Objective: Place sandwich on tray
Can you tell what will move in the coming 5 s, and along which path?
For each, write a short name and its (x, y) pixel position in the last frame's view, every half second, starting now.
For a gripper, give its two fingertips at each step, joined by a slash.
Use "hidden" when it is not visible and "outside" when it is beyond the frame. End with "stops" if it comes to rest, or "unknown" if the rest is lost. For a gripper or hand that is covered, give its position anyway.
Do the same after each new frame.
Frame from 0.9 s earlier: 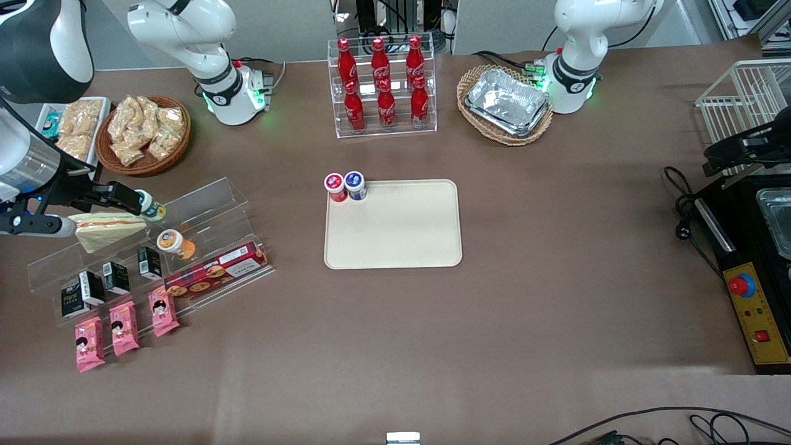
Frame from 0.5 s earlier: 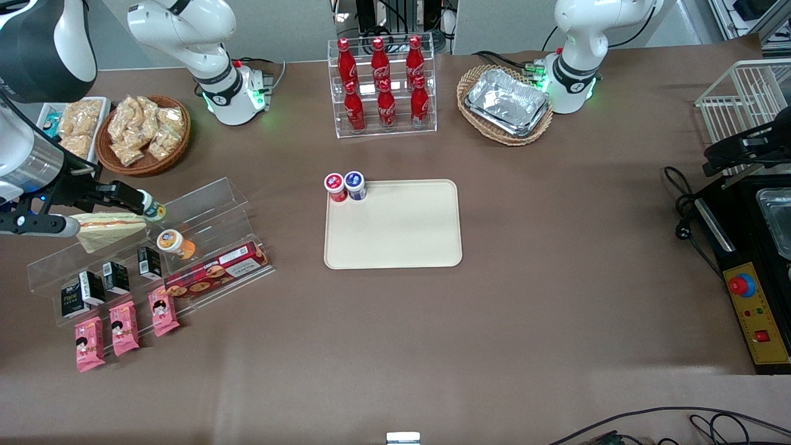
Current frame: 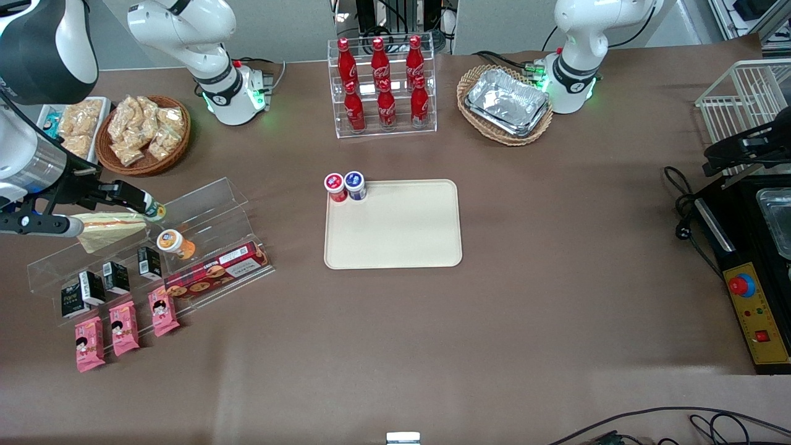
triangular sandwich: (106, 229) (106, 229) (106, 229) (106, 229) (106, 229) (106, 229) (106, 229) (103, 229) (90, 230) (76, 231) (68, 236)
left gripper: (148, 213)/(150, 198) (109, 216)/(112, 205) (52, 223)/(57, 214) (55, 231)/(43, 192) (91, 234)/(80, 198) (101, 236)/(90, 202) (100, 242)/(92, 208) (100, 242)/(91, 212) (86, 239)/(74, 216) (72, 235)/(58, 219) (70, 238)/(63, 229)

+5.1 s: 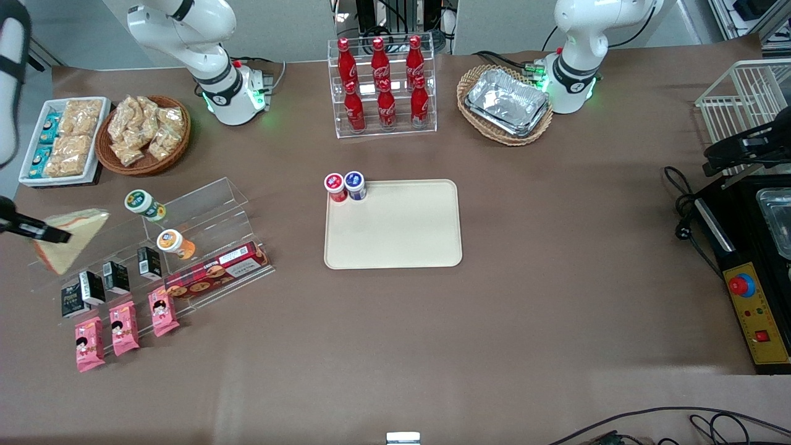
triangular sandwich: (67, 237) (140, 247) (246, 242) (320, 232) (373, 229) (383, 231) (387, 236) stops
left gripper: (70, 239)/(64, 231) (144, 238)/(141, 220) (246, 231)/(249, 216) (322, 233)/(325, 219) (378, 235)/(381, 223) (387, 237)/(391, 225) (391, 243)/(395, 229) (392, 250)/(397, 232) (376, 264)/(383, 240) (306, 269)/(319, 252) (221, 253)/(229, 236)

